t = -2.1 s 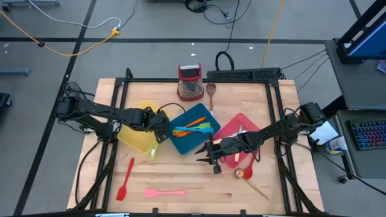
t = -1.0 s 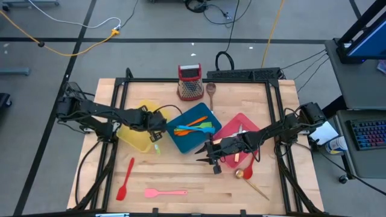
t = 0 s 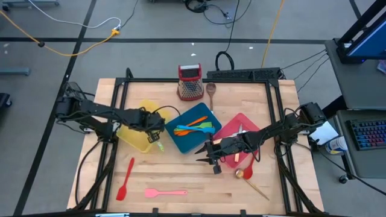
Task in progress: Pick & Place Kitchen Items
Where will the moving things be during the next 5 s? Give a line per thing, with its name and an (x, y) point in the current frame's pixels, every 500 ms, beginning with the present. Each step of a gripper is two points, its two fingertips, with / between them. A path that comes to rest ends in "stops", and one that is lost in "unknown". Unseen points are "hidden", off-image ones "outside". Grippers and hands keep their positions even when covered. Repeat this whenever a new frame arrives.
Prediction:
light green spoon: (154, 136) (149, 134) (146, 135) (145, 139) hidden (151, 131) (151, 128) stops
robot's left gripper: (150, 125)/(150, 125) (138, 125)/(138, 125) (146, 122)/(146, 122) (159, 148)/(159, 148) (162, 143)/(162, 144) (159, 123)/(159, 123) (153, 126)/(154, 126) (145, 126)/(146, 129) (156, 124)/(157, 131) (155, 124)/(155, 128) (151, 124)/(152, 126)

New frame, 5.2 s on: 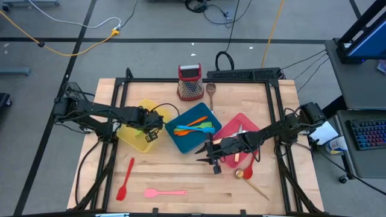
robot's left gripper: (148, 124)/(148, 125) (147, 125)/(148, 127) (149, 124)/(149, 125) (150, 124)/(150, 125) (155, 124)/(155, 124) (158, 126)/(159, 126) (165, 126)/(165, 126) (166, 134)/(166, 135) (167, 138)/(168, 139) (168, 137)/(168, 138) (168, 133)/(169, 133)
robot's right gripper: (196, 160)/(195, 154) (196, 160)/(195, 154) (196, 160)/(195, 154) (196, 160)/(195, 154) (196, 160)/(195, 154) (196, 160)/(195, 154) (195, 159)/(194, 153) (195, 159)/(194, 153) (197, 165)/(195, 157) (202, 168)/(202, 160) (217, 181)/(217, 173)

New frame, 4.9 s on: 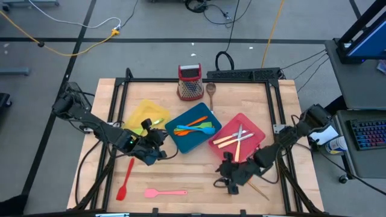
gold ladle: (250, 183) (250, 183) (250, 183) (250, 183) (250, 183) (250, 184) (246, 189) (231, 187) (223, 183) (218, 182) (212, 173)
robot's left gripper: (168, 133)/(169, 134) (168, 133)/(169, 133) (168, 133)/(169, 133) (168, 133)/(169, 133) (168, 133)/(169, 133) (168, 133)/(169, 133) (168, 133)/(169, 133) (168, 133)/(169, 133) (168, 141)/(169, 142) (168, 150)/(168, 152) (174, 148)/(174, 156)
robot's right gripper: (215, 180)/(215, 172) (236, 184)/(238, 176) (250, 187)/(255, 181) (250, 185)/(254, 180) (250, 185)/(253, 180) (251, 183)/(252, 182) (246, 188)/(246, 188) (228, 190)/(228, 189) (218, 182)/(218, 181) (213, 184)/(213, 183) (208, 180)/(207, 179)

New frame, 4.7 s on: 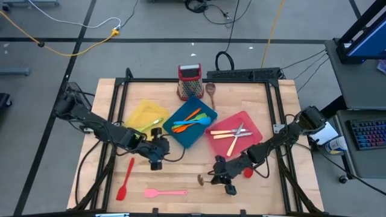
gold ladle: (216, 182) (210, 167) (207, 157) (208, 156) (208, 153) (209, 151) (206, 149) (189, 143) (164, 130) (154, 122) (148, 123)
robot's left gripper: (170, 148)/(170, 153) (177, 149)/(177, 157) (188, 149)/(188, 157) (195, 146)/(195, 155) (200, 143)/(200, 152) (200, 146)/(200, 147) (194, 143)/(194, 144) (184, 138)/(185, 139) (166, 126)/(166, 126) (152, 122)/(152, 122) (140, 125)/(140, 125)
robot's right gripper: (211, 184)/(211, 183) (203, 170)/(202, 169) (194, 153)/(194, 152) (194, 151)/(194, 150) (193, 148)/(193, 147) (193, 146)/(193, 145) (193, 146)/(194, 140) stops

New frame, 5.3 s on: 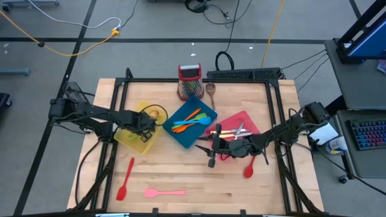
red spoon: (252, 163) (252, 163) (252, 163) (252, 163) (252, 163) (252, 163) (252, 163) (252, 163) (252, 162) (242, 163) (229, 164)
robot's left gripper: (139, 127)/(140, 128) (142, 124)/(142, 125) (140, 121)/(143, 124) (146, 120)/(150, 124) (155, 122)/(158, 126) (156, 124)/(159, 128) (157, 124)/(160, 128) (157, 124)/(160, 128) (157, 124)/(160, 128) (157, 124)/(160, 128) (166, 126)/(168, 131)
robot's right gripper: (195, 144)/(196, 139) (195, 144)/(196, 139) (195, 144)/(196, 139) (195, 145)/(197, 139) (198, 154)/(199, 145) (222, 171)/(220, 162) (255, 170)/(251, 163) (254, 164)/(250, 159) (254, 165)/(252, 162) (249, 168)/(248, 167) (225, 183)/(224, 182)

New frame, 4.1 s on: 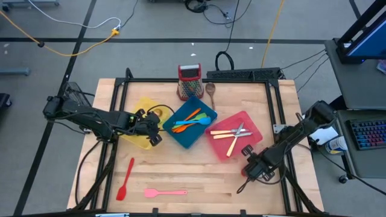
red spoon: (252, 162) (239, 163) (227, 165) (215, 166) (212, 160) (209, 153) (207, 147) (206, 146) (203, 143) (184, 132) (154, 119)
robot's left gripper: (157, 124)/(160, 128) (158, 124)/(160, 128) (169, 129)/(171, 134) (174, 142)/(174, 148) (185, 148)/(185, 154) (197, 143)/(197, 149) (201, 140)/(202, 146) (202, 142)/(202, 144) (201, 142)/(201, 143) (186, 131)/(187, 133) (159, 119)/(161, 121)
robot's right gripper: (253, 164)/(252, 162) (246, 173)/(245, 172) (220, 182)/(220, 180) (205, 167)/(205, 166) (196, 149)/(196, 148) (195, 144)/(195, 143) (195, 144)/(195, 143) (195, 143)/(195, 141) (196, 143)/(197, 136) (198, 143)/(200, 134) (198, 143)/(200, 134)

